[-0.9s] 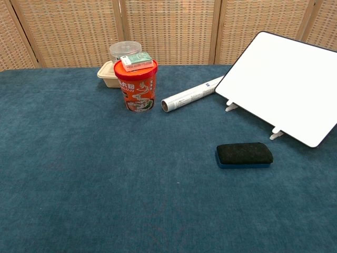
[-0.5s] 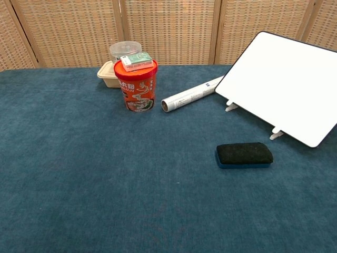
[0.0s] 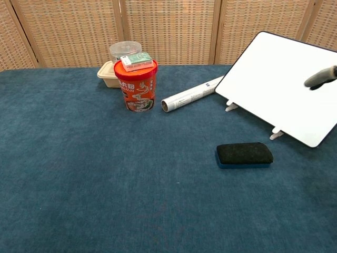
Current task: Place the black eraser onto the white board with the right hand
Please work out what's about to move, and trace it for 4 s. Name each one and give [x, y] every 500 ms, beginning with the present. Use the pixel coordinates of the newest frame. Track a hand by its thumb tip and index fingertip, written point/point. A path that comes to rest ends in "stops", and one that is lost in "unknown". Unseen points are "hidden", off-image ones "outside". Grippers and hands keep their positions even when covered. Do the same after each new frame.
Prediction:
black eraser with blue base: [244, 155] [244, 155] [244, 156] [246, 154] [254, 117] [289, 76] [294, 75] stops
right robot hand: [336, 132]/[306, 84] [274, 163]/[243, 123] [254, 170]/[227, 135] [243, 168]/[225, 140] [248, 129]/[235, 105] [281, 87]/[270, 66] [294, 86]/[273, 51] [307, 79]/[285, 27] [315, 73]/[295, 11]

